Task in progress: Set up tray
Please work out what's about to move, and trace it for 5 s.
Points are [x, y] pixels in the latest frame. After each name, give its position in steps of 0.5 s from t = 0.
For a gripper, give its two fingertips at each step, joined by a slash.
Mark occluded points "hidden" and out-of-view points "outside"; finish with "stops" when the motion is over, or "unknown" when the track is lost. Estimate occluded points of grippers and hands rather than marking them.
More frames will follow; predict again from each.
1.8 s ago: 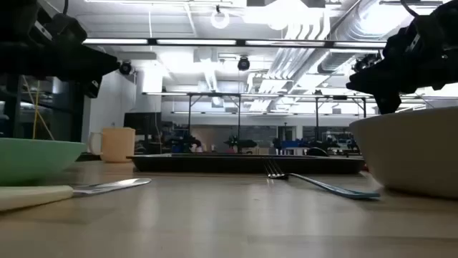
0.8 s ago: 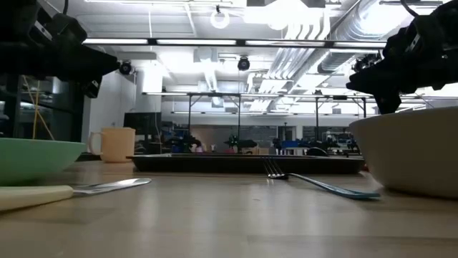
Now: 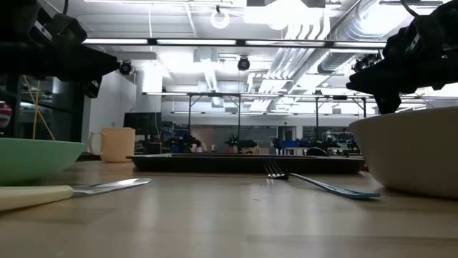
robot's left gripper: [120, 69]/[116, 63] [120, 69]/[116, 63] [120, 69]/[116, 62] [122, 59]/[120, 50] [123, 26]/[122, 17] [125, 37]/[126, 30] [133, 66]/[137, 62] [120, 76]/[125, 73] [111, 96]/[117, 94] [109, 109]/[116, 107] [116, 104]/[122, 102]
robot's right gripper: [350, 79]/[348, 84] [350, 79]/[348, 84] [350, 79]/[348, 84] [348, 81]/[347, 85] [346, 77]/[345, 82] [345, 69]/[344, 74] [345, 69]/[344, 73] [345, 70]/[344, 73] [345, 70]/[344, 74] [344, 72]/[344, 76] [344, 74]/[344, 78]

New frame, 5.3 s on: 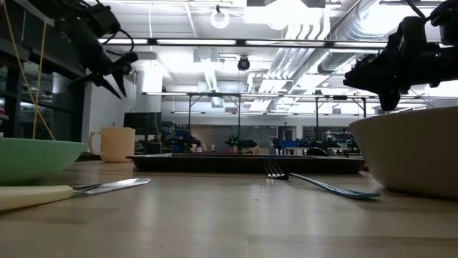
robot's left gripper: [120, 100]/[126, 97] [136, 104]/[141, 101] [139, 110]/[145, 107] [133, 113]/[139, 111] [136, 113]/[142, 111] [130, 114]/[136, 113] [127, 117]/[133, 116] [127, 119]/[133, 118] [129, 128]/[135, 128] [126, 121]/[132, 121] [124, 130]/[130, 131]

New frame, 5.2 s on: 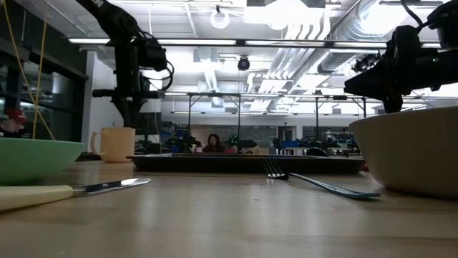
peach mug: [117, 145] [117, 145] [117, 145] [117, 145] [117, 145] [114, 145] [112, 145] [118, 132] [135, 123] [151, 115] [161, 114]
robot's left gripper: [128, 126]/[134, 126] [127, 127]/[133, 128] [128, 129]/[134, 130] [127, 132]/[132, 133] [127, 132]/[131, 133] [129, 133]/[130, 133] [127, 133]/[128, 133] [133, 118]/[133, 118] [153, 105]/[154, 105] [162, 98]/[163, 98] [171, 96]/[171, 96]

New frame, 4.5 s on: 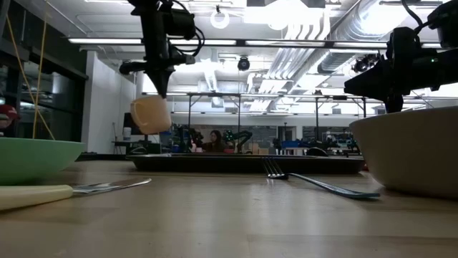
peach mug: [151, 115] [161, 114] [179, 95] [182, 98] [181, 97] [183, 118] [185, 126] [186, 129] [186, 135] [187, 140] [187, 140]
robot's left gripper: [162, 98]/[163, 98] [171, 96]/[171, 96] [187, 79]/[187, 79] [191, 83]/[192, 83] [190, 83]/[191, 83] [194, 104]/[194, 104] [197, 115]/[197, 115] [196, 115]/[196, 115] [198, 117]/[198, 117] [198, 127]/[198, 127] [199, 127]/[199, 127]

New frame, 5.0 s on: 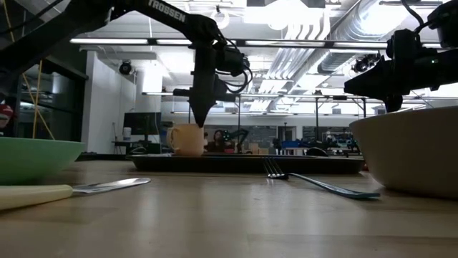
robot's left gripper: [199, 127]/[199, 127] [199, 130]/[199, 130] [198, 130]/[199, 130] [198, 130]/[199, 130] [198, 130]/[199, 130] [198, 130]/[199, 130] [196, 129]/[201, 130] [194, 129]/[199, 130] [193, 128]/[200, 130] [194, 119]/[202, 120] [192, 102]/[200, 102]

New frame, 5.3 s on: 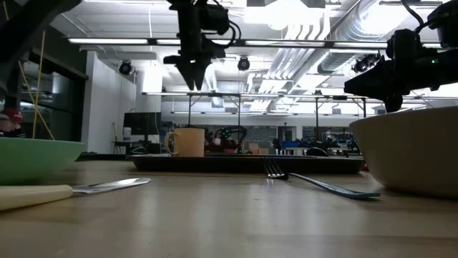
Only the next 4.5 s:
robot's left gripper: [190, 91]/[198, 90] [182, 69]/[190, 67] [176, 43]/[185, 40] [170, 22]/[179, 17] [170, 1]/outside [119, 30]/[131, 27] [82, 60]/[94, 59] [62, 92]/[73, 90] [56, 104]/[64, 101] [39, 104]/[43, 99]

